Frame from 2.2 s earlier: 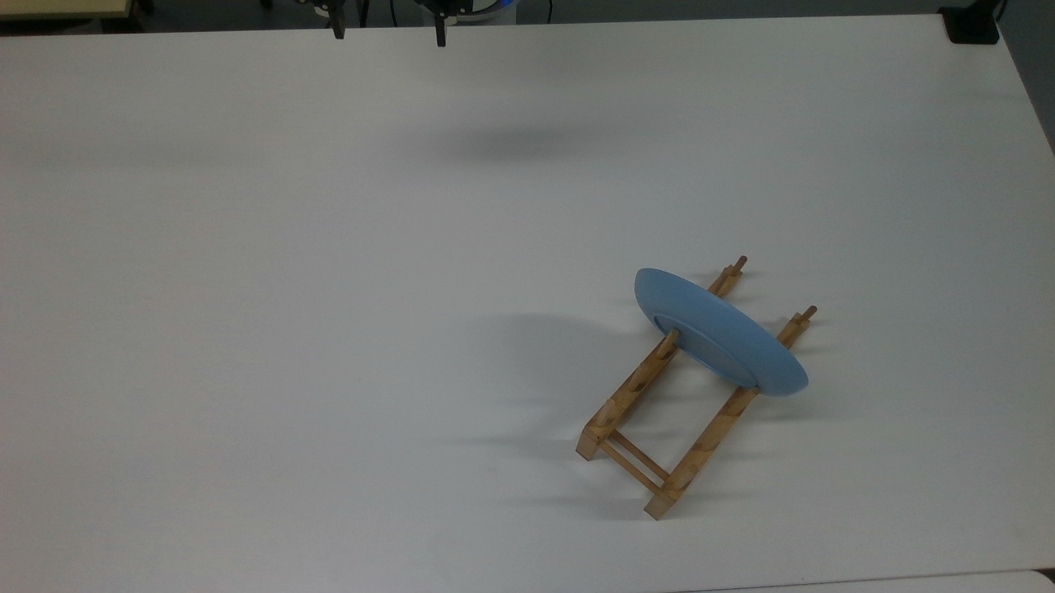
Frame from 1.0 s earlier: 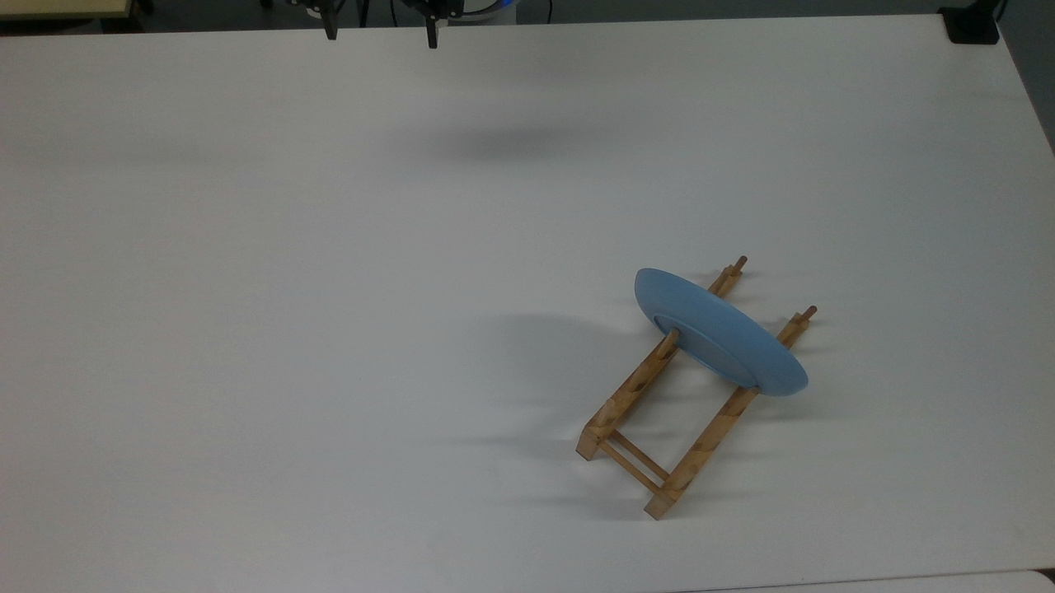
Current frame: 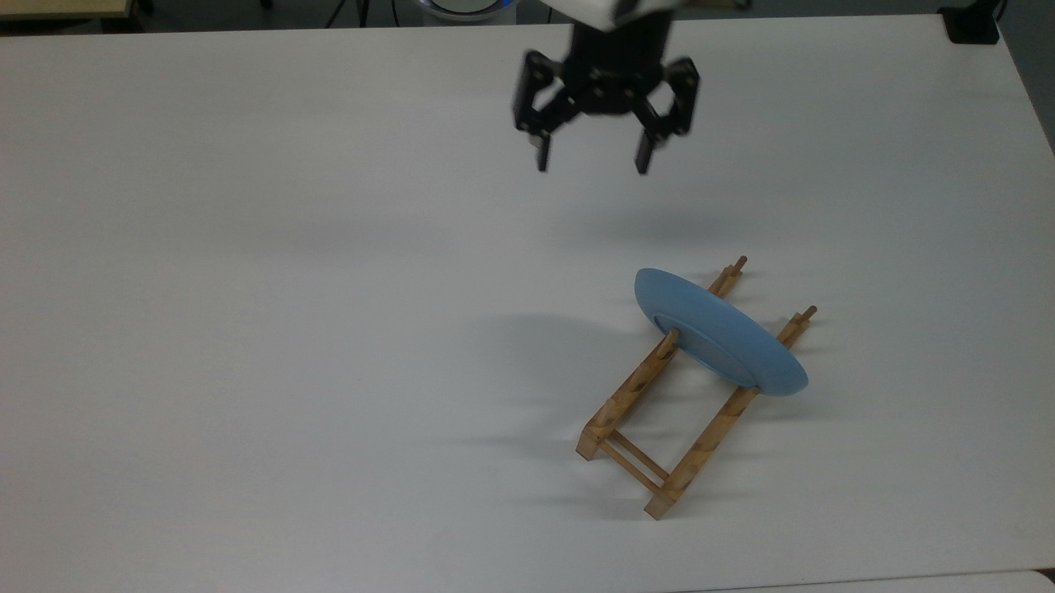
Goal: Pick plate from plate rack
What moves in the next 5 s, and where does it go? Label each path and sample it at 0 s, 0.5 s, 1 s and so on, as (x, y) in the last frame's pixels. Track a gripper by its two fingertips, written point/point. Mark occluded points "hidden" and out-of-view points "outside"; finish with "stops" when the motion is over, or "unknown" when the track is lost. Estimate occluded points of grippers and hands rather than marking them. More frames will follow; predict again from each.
blue plate: (720, 331) (720, 331) (721, 332) (725, 336) (735, 344) (739, 348) (748, 353) (745, 334) (719, 297) (642, 261) (493, 260)
wooden plate rack: (696, 387) (696, 387) (696, 387) (696, 387) (696, 387) (700, 395) (707, 407) stops
gripper: (543, 163)/(635, 167) (619, 245)/(693, 259) (628, 278)/(676, 292) (647, 287)/(683, 297) (670, 282)/(702, 290) (678, 285)/(693, 289) (678, 282)/(682, 283) (675, 259)/(679, 260) (651, 217)/(654, 218) (595, 179)/(598, 179) (502, 144)/(503, 144)

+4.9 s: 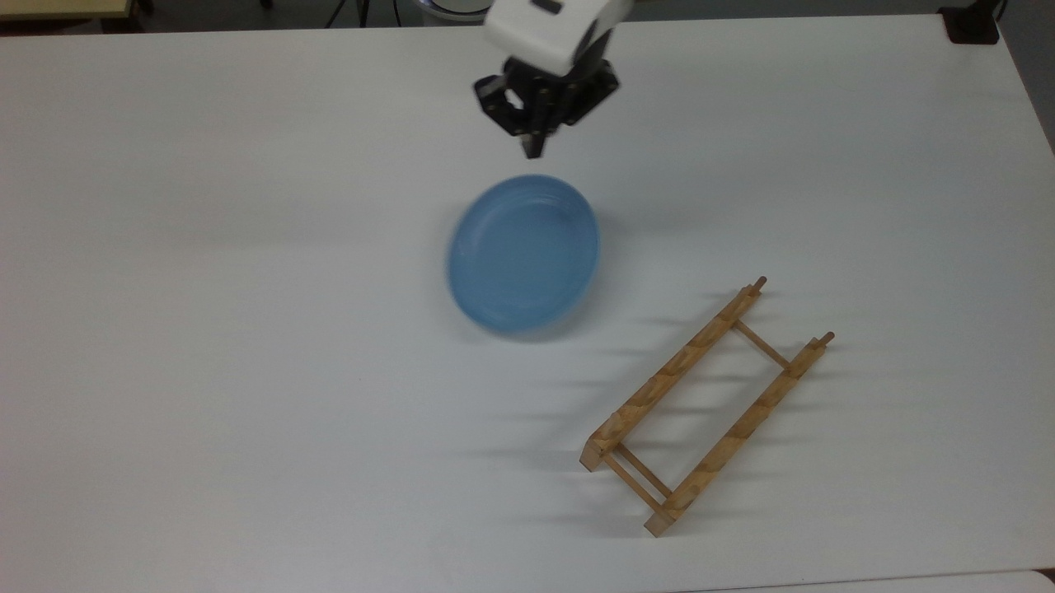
blue plate: (524, 254) (481, 267) (483, 271) (489, 266) (480, 269) (483, 271) (486, 265) (497, 246) (513, 219) stops
gripper: (530, 150)/(531, 150) (455, 155)/(455, 155) (422, 179)/(458, 170) (416, 219)/(489, 209) (443, 266)/(511, 257) (449, 268)/(516, 260) (449, 247)/(515, 239) (466, 208)/(530, 196) (479, 189)/(540, 176) (474, 163)/(542, 153) (415, 77)/(500, 83)

